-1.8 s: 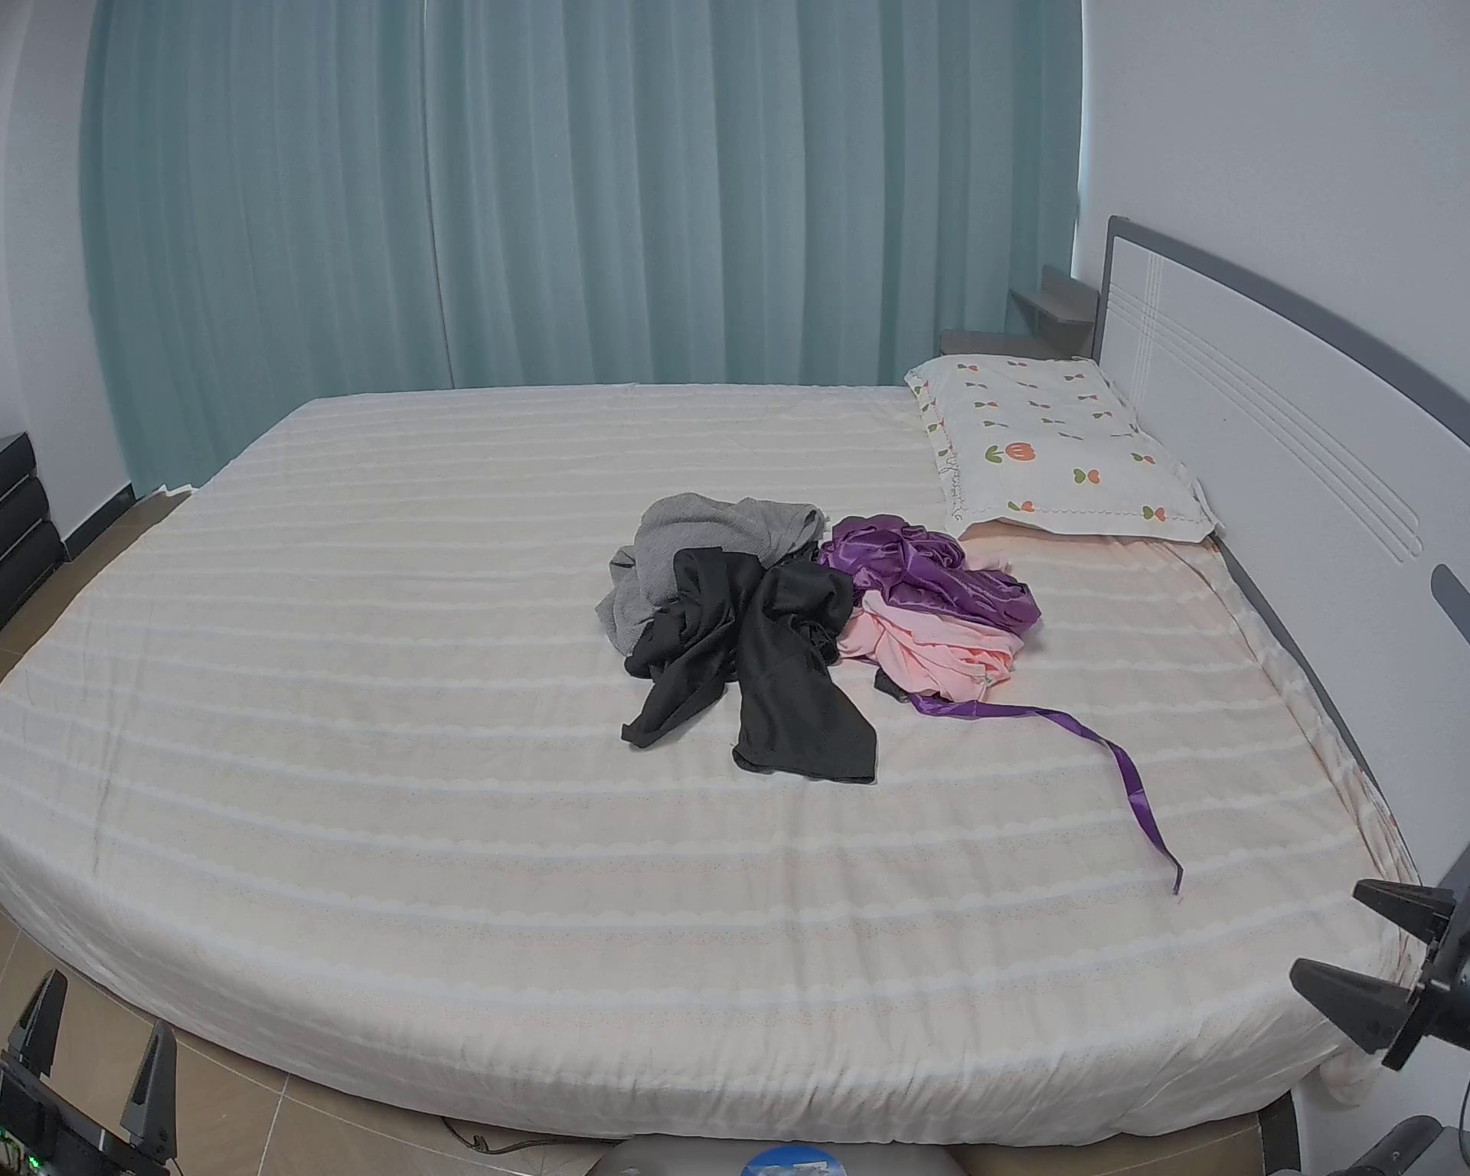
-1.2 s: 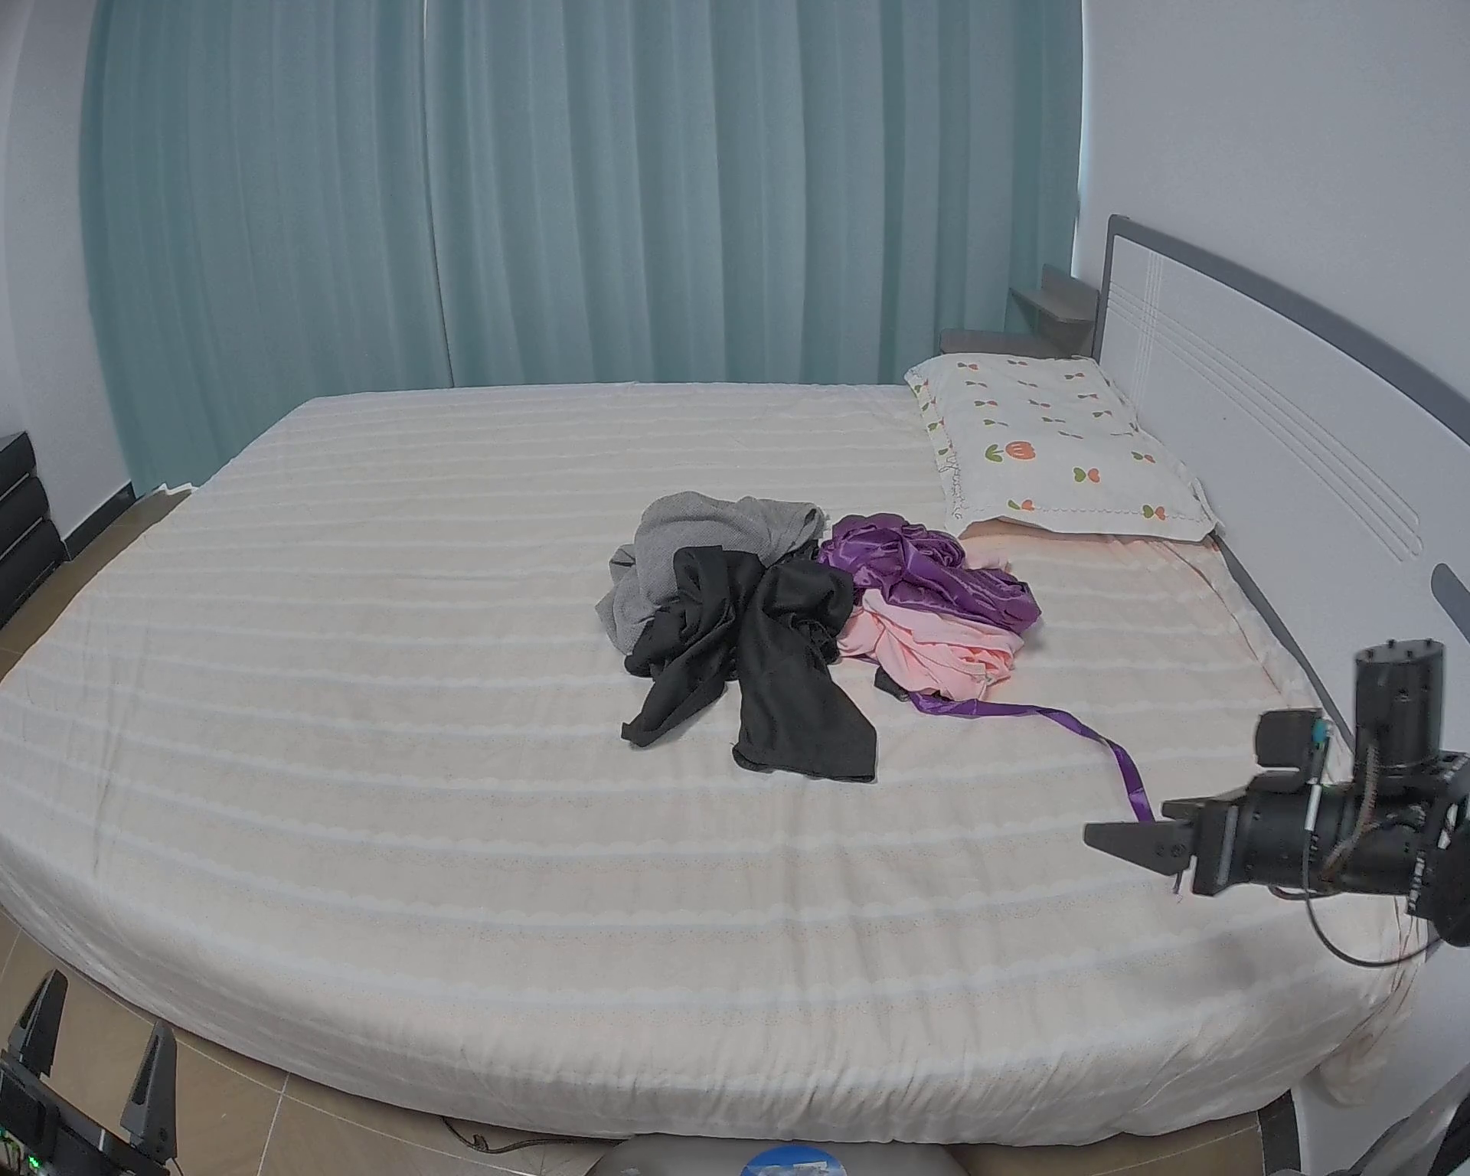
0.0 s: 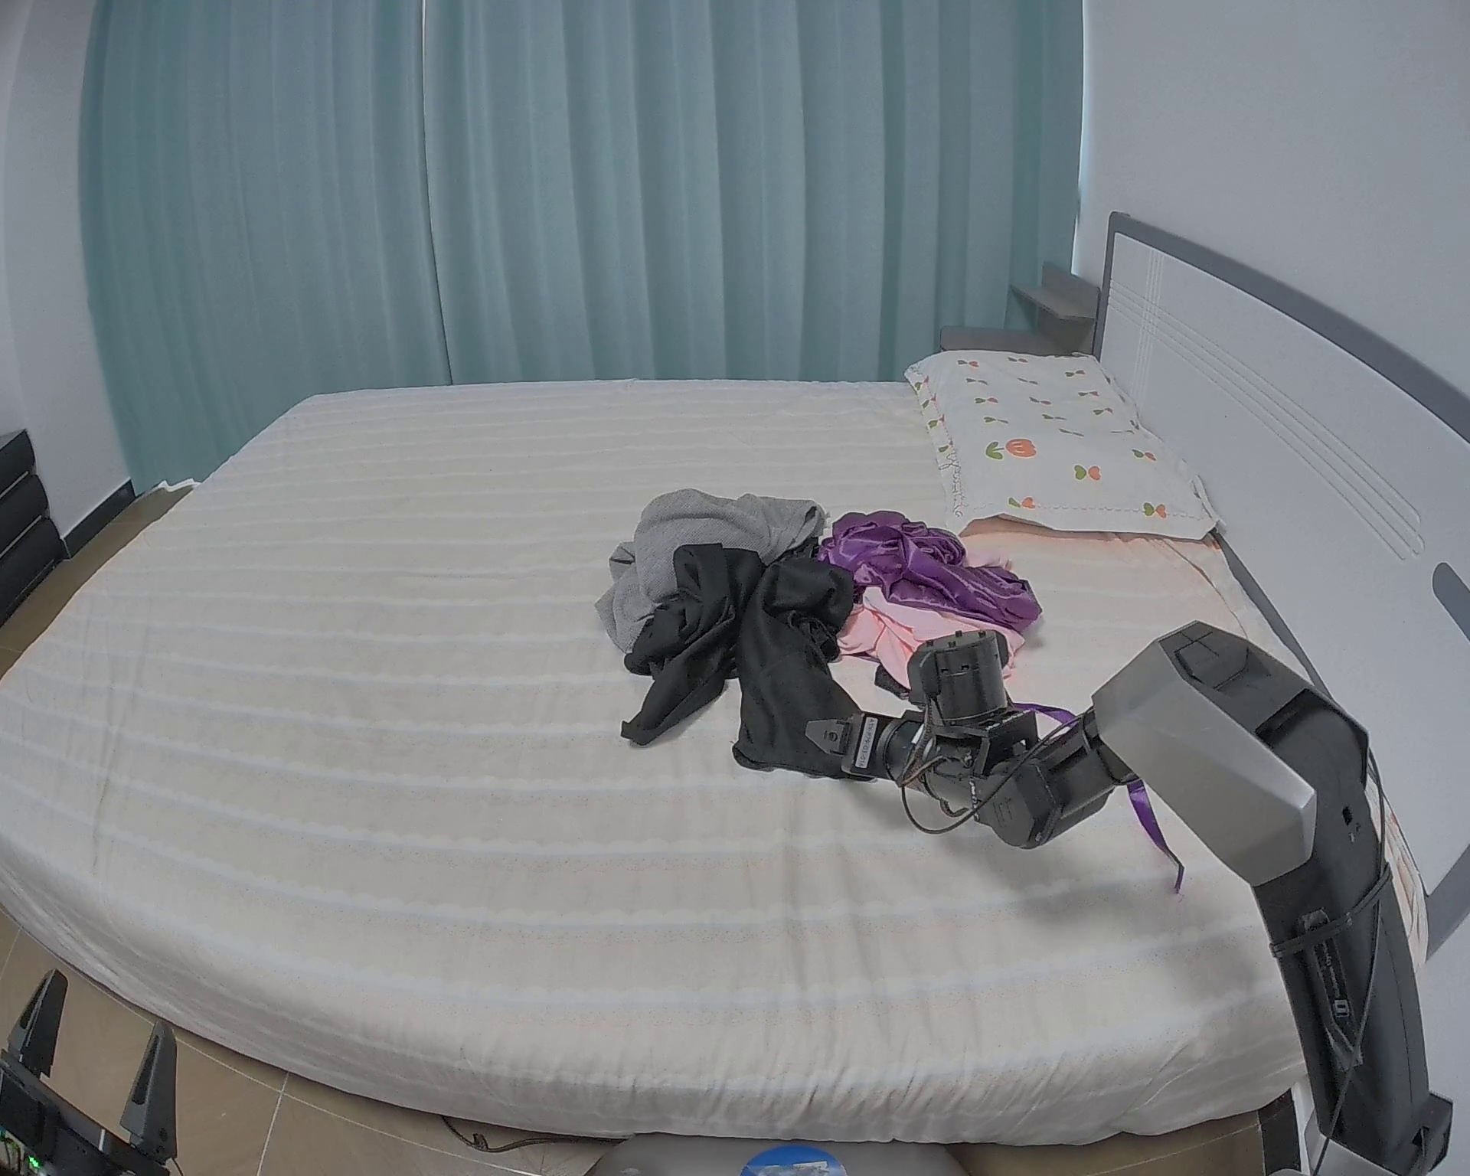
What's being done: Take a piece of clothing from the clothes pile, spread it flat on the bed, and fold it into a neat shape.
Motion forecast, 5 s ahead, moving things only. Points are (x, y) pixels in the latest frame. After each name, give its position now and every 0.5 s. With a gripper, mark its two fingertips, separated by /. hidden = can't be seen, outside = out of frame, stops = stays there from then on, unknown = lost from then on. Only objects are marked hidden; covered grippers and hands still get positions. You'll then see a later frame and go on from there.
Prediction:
black T-shirt: (753, 652) (753, 652) (753, 652) (753, 650) (770, 666) (787, 682) (811, 698) (834, 702) (841, 705) (841, 712) (850, 696)
robot's left gripper: (65, 976)/(165, 1027) (65, 976)/(165, 1027) (65, 976)/(165, 1027) (65, 976)/(165, 1027) (65, 977)/(166, 1027) (65, 976)/(165, 1027) (65, 976)/(166, 1027) (69, 976)/(173, 1034) (36, 907)/(127, 972) (222, 893)/(324, 955) (418, 889)/(526, 936)
robot's right gripper: (817, 731)/(902, 747) (802, 745)/(884, 763) (829, 752)/(847, 758) (846, 741)/(850, 744) (855, 748)/(860, 752) (891, 663)/(896, 668) (947, 550)/(950, 556) (964, 503)/(966, 510) (966, 518)/(968, 525) (974, 528)/(976, 535) (988, 479)/(990, 485)

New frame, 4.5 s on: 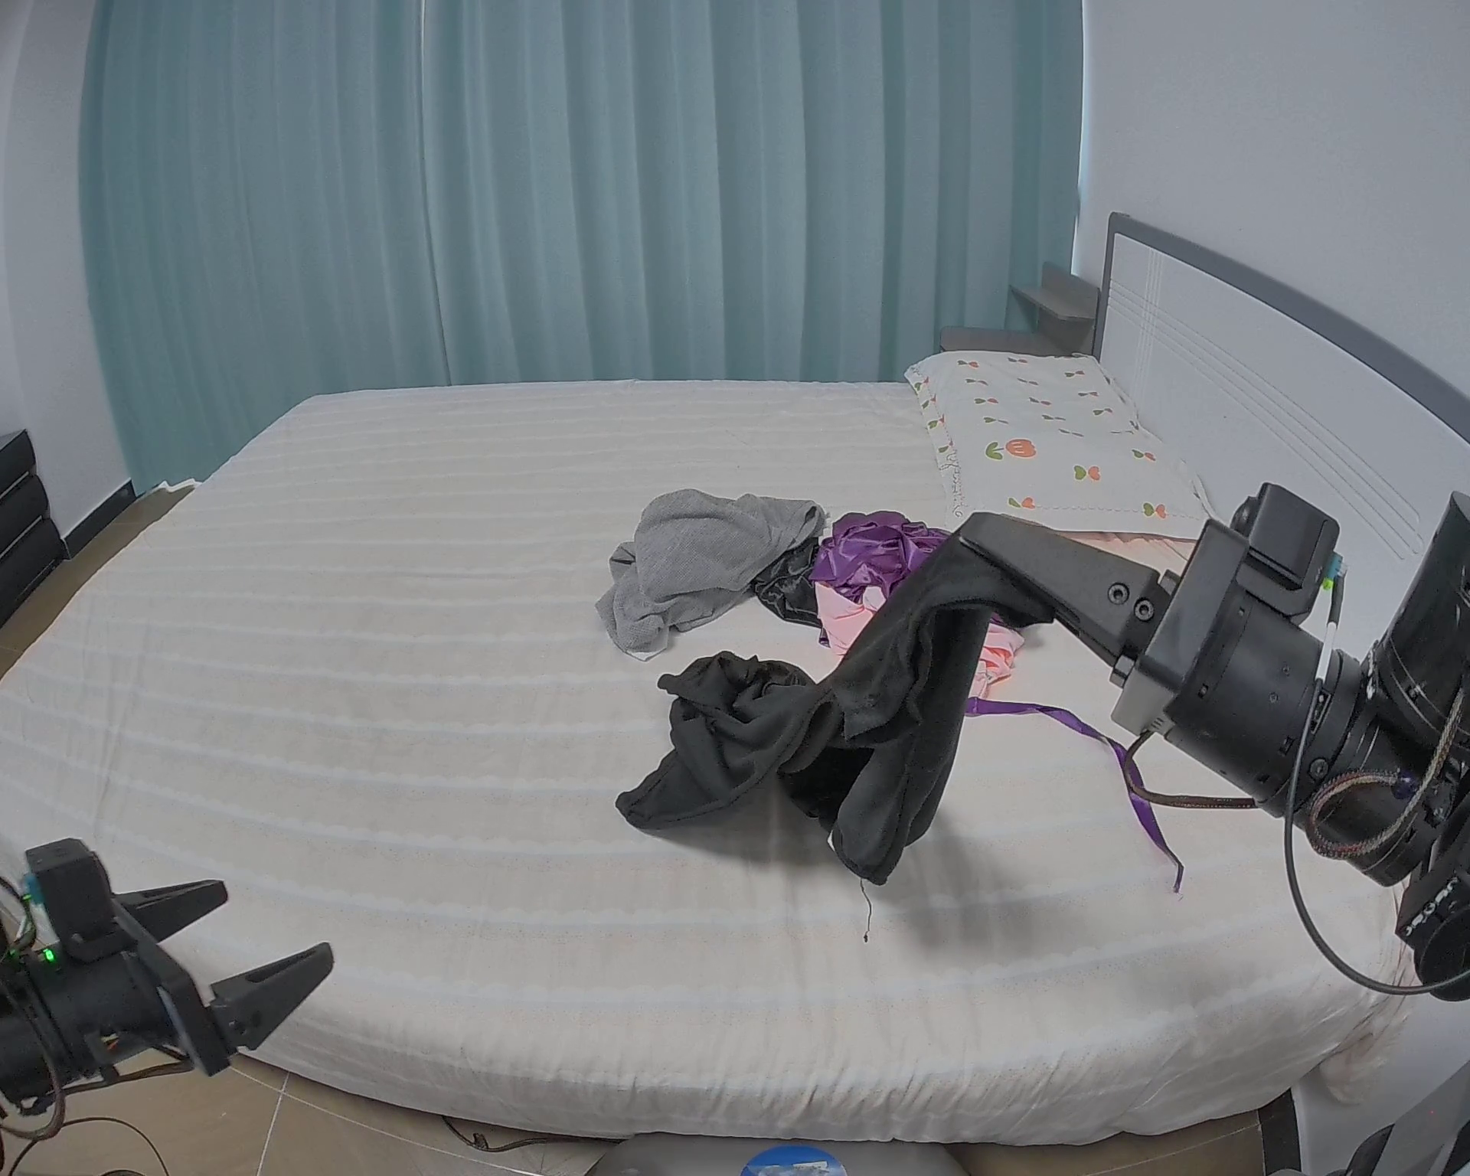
black T-shirt: (841, 712) (850, 696) (857, 680) (868, 678) (880, 712) (857, 678) (817, 718) (776, 835) (769, 870) (765, 853) (760, 831)
robot's left gripper: (222, 893)/(324, 955) (418, 889)/(526, 936) (585, 854)/(687, 889) (649, 822)/(726, 839) (684, 846)/(691, 846) (584, 672)/(591, 669) (516, 580)/(523, 576) (576, 828)/(584, 826) (582, 871)/(589, 868) stops
robot's right gripper: (974, 528)/(976, 535) (988, 479)/(990, 485) (992, 434)/(995, 441) (996, 406)/(998, 414) (1033, 415)/(1034, 422) (1044, 396)/(1048, 402) (1048, 458)/(1051, 463) (969, 733)/(973, 736) (979, 776)/(983, 779) (979, 792)/(982, 794) (977, 793)/(981, 796)

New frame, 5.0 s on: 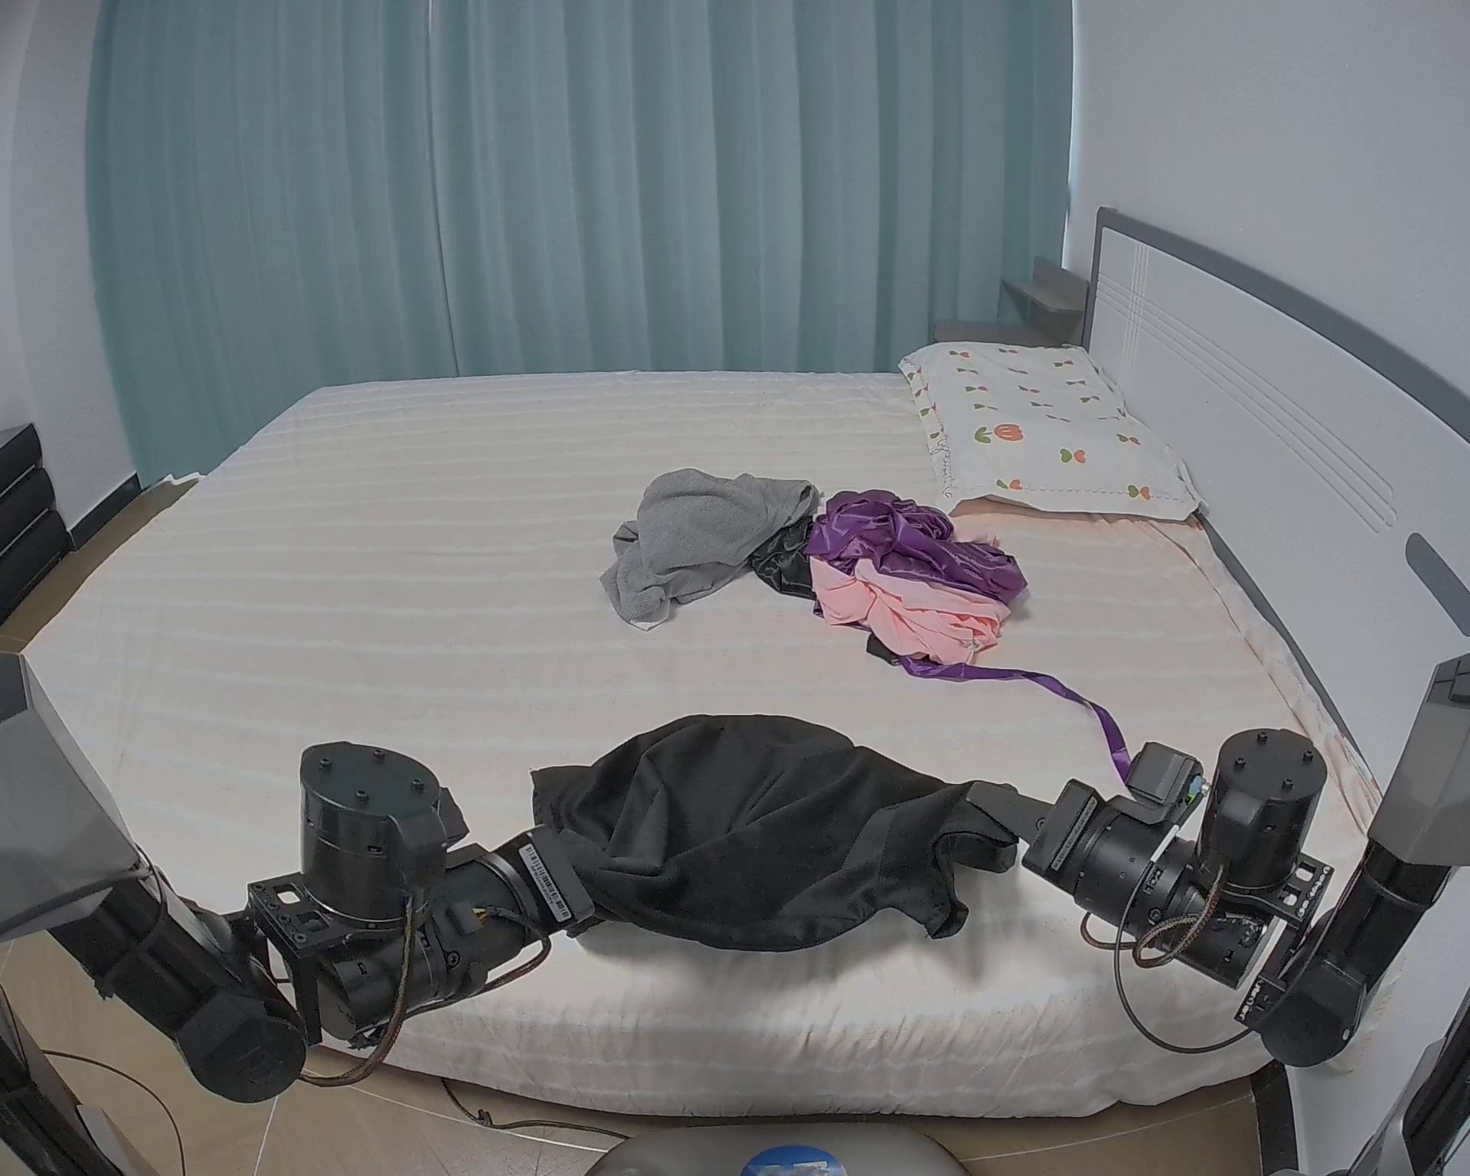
black T-shirt: (760, 831) (778, 833) (808, 850) (828, 862) (838, 870) (830, 874) (825, 879) (838, 854) (857, 809) (815, 702) (835, 711)
robot's left gripper: (589, 863)/(596, 859) (582, 849)/(589, 846) (553, 845)/(560, 842) (538, 851)/(544, 847) (539, 857)/(545, 853) (535, 856)/(542, 852) (532, 856)/(538, 853) (520, 853)/(526, 849) (448, 757)/(455, 753) (433, 551)/(440, 544) (494, 511)/(500, 505)
robot's right gripper: (977, 793)/(981, 796) (980, 776)/(983, 779) (963, 728)/(968, 731) (976, 755)/(980, 758) (985, 754)/(989, 758) (961, 750)/(966, 753) (974, 748)/(978, 751) (1013, 748)/(1017, 751) (1133, 639)/(1135, 643) (1228, 363)/(1230, 370) (1132, 327)/(1137, 331)

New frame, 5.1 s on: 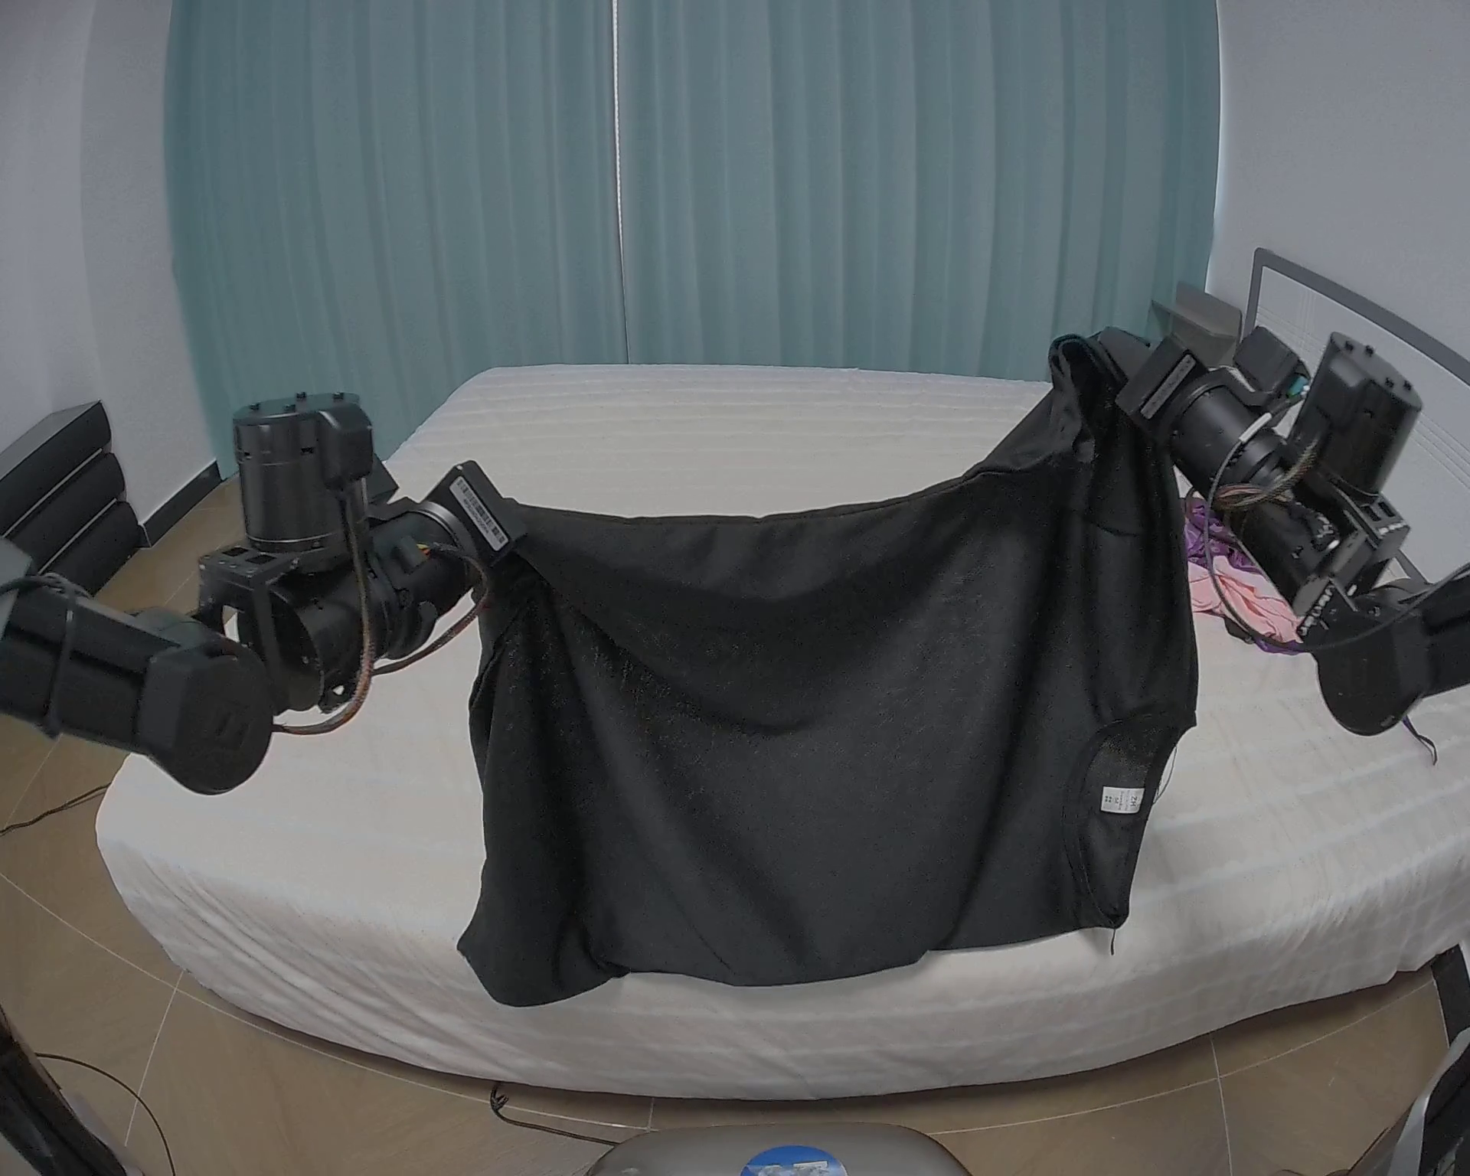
black T-shirt: (843, 719) (818, 813) (804, 866) (790, 869) (780, 865) (786, 877) (786, 877) (786, 887) (786, 907) stops
robot's left gripper: (507, 523)/(513, 517) (577, 617)/(582, 613) (605, 696)/(610, 691) (530, 698)/(596, 634) (505, 739)/(569, 675) (492, 756)/(543, 677) (466, 813)/(510, 723) (458, 812)/(492, 715) (462, 824)/(495, 727) (464, 832)/(498, 735) (467, 835)/(501, 740)
robot's right gripper: (1107, 343)/(1111, 347) (1023, 481)/(1029, 484) (979, 604)/(1007, 616) (985, 582)/(1056, 620) (1003, 617)/(1066, 661) (1002, 647)/(1056, 707) (979, 652)/(1032, 718) (930, 652)/(987, 715) (919, 686)/(978, 746) (931, 697)/(992, 757) (915, 656)/(970, 716)

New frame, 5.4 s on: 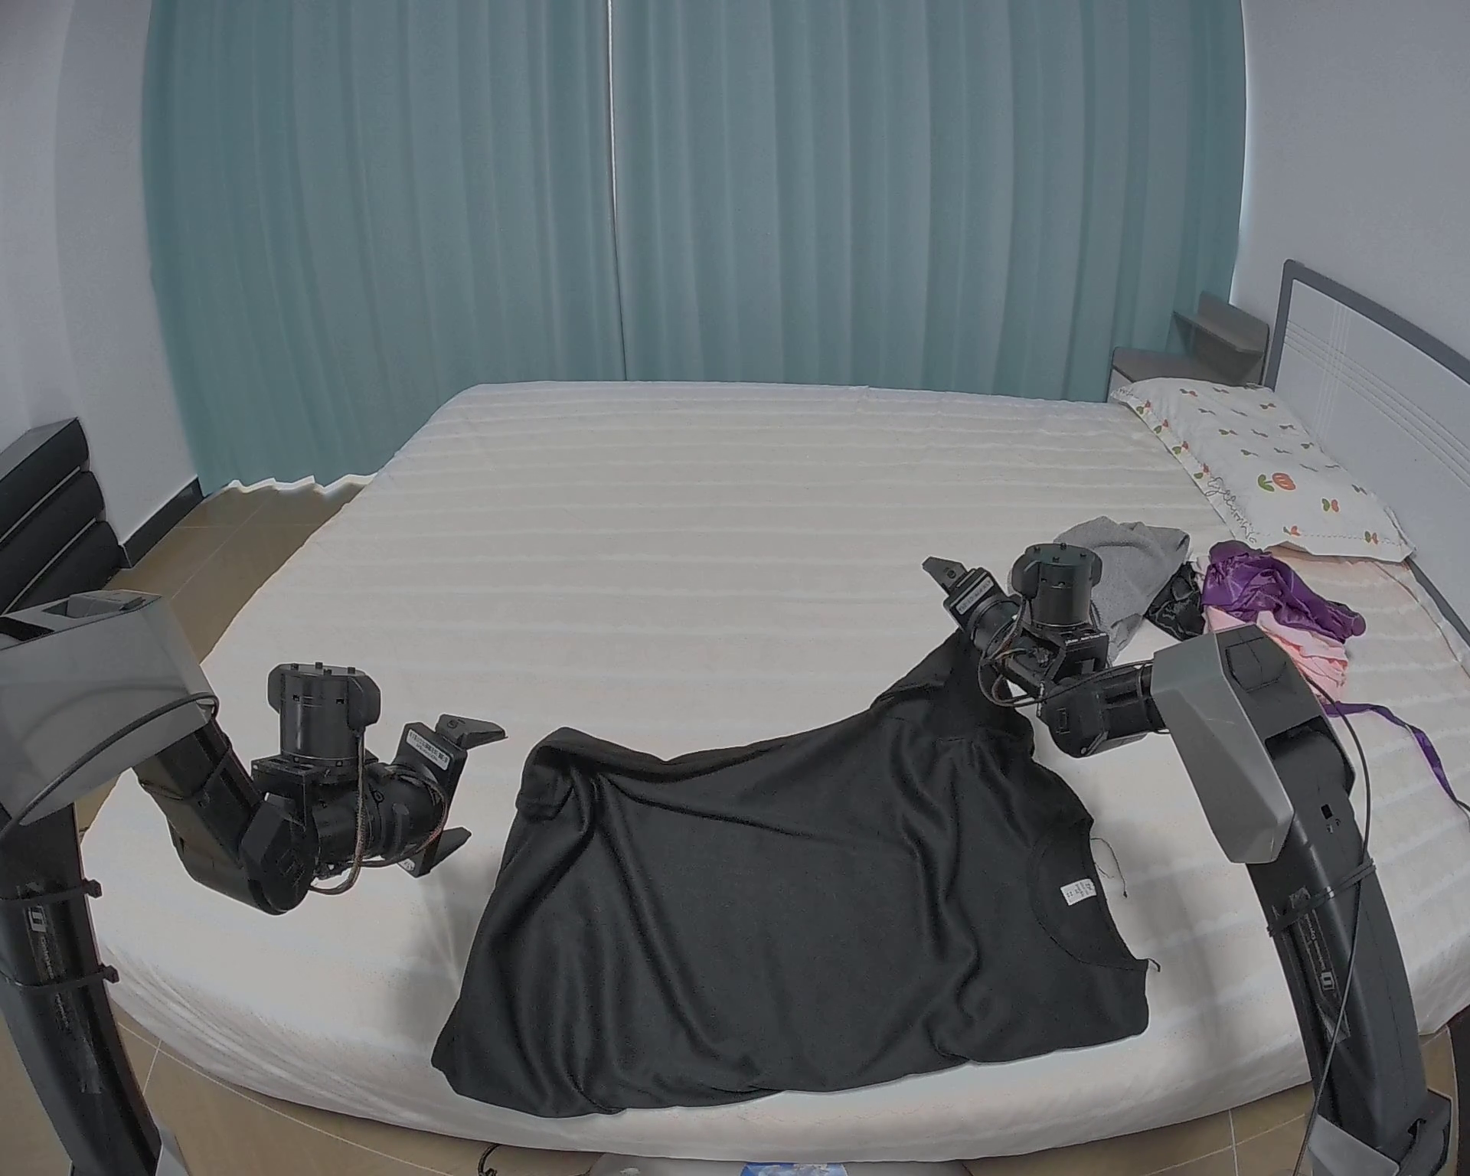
black T-shirt: (792, 903) (791, 907) (790, 907) (790, 907) (790, 907) (790, 907) (780, 891) (774, 883) (774, 886) (774, 889) (776, 873)
robot's left gripper: (466, 832)/(500, 737) (470, 821)/(503, 726) (487, 745)/(535, 660) (521, 786)/(589, 724) (518, 796)/(591, 745) (544, 757)/(549, 754) (511, 658)/(514, 655) (510, 669)/(513, 665) (510, 680)/(513, 676) stops
robot's right gripper: (938, 568)/(983, 629) (971, 656)/(1022, 719) (1007, 697)/(1057, 765) (1055, 692)/(1091, 768) (1055, 696)/(1090, 774) (1052, 698)/(1088, 776) (1050, 703)/(1086, 780) (1038, 702)/(1076, 777) (1005, 681)/(1057, 742) (985, 719)/(1024, 755) (1033, 664)/(1037, 668)

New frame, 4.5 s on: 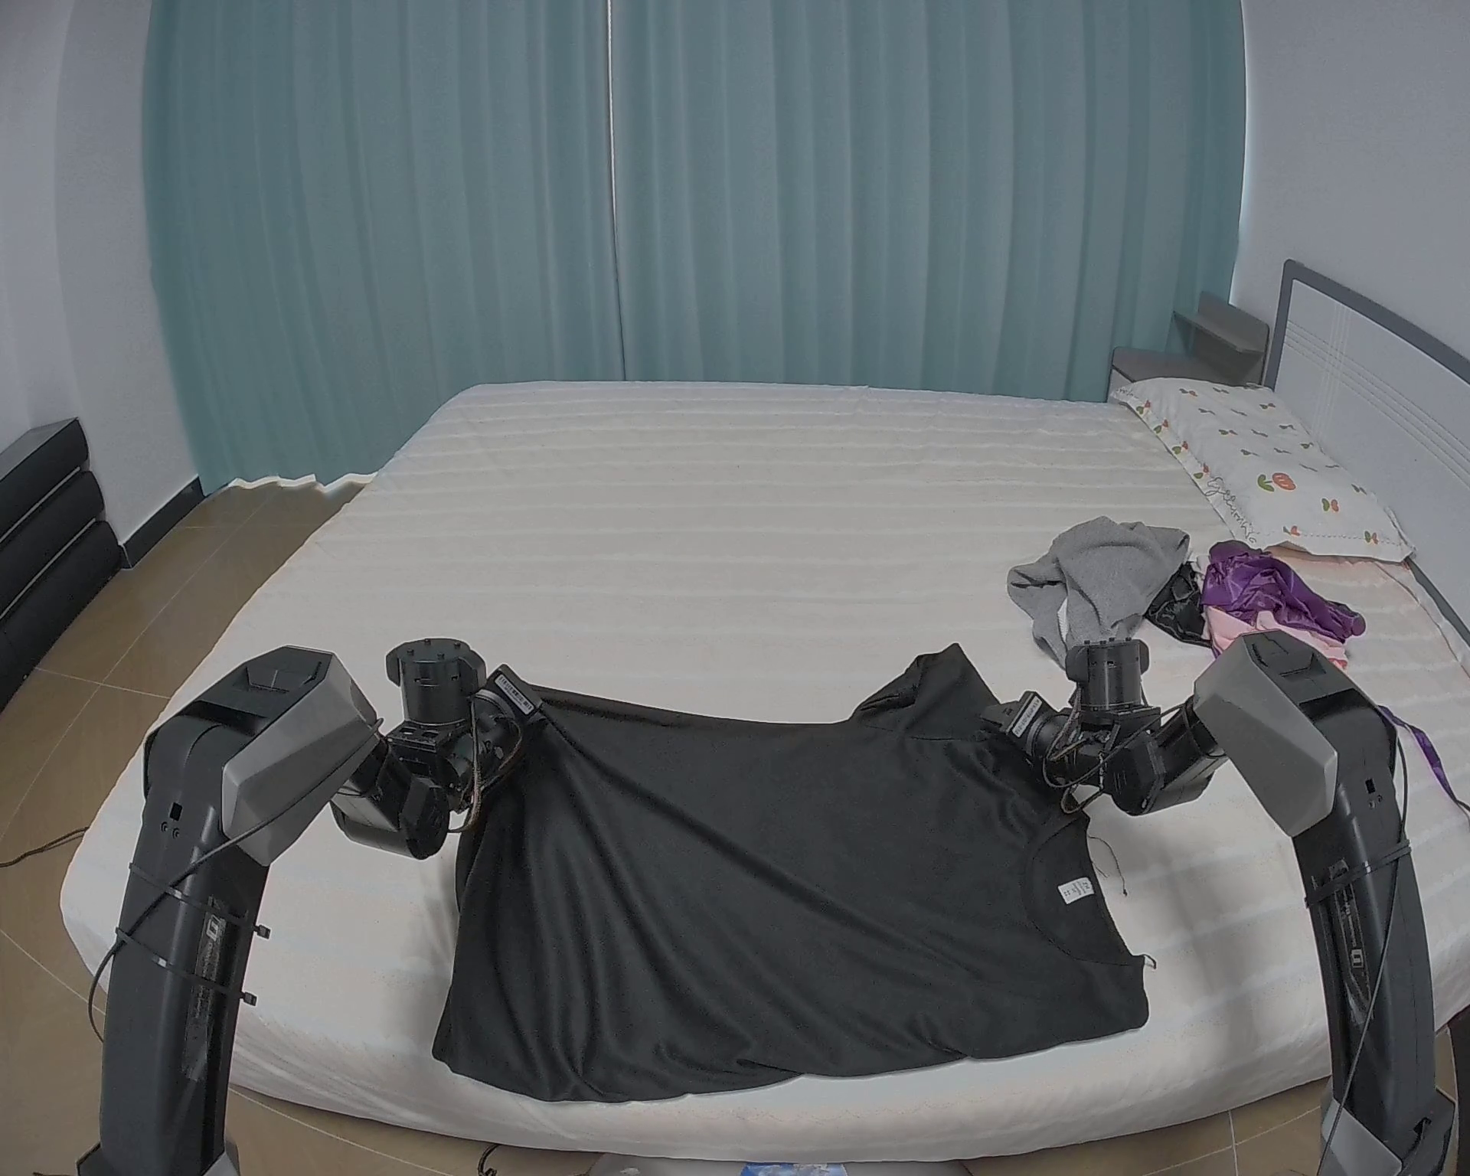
black T-shirt: (774, 889) (776, 873) (776, 850) (769, 875) (769, 875) (775, 856) (780, 837) (786, 818) stops
robot's left gripper: (509, 693)/(512, 690) (509, 685)/(513, 681) (505, 666)/(509, 663) (483, 708)/(542, 654) (448, 775)/(509, 710) (426, 918)/(486, 844) (443, 967)/(511, 900) (478, 1001)/(557, 940) (441, 940)/(513, 876) (374, 920)/(455, 867) (396, 953)/(468, 898)
robot's right gripper: (985, 719)/(1024, 755) (1033, 664)/(1037, 668) (1048, 634)/(1054, 640) (1021, 656)/(1074, 709) (1061, 732)/(1113, 798) (1096, 810)/(1142, 883) (1094, 838)/(1134, 910) stops

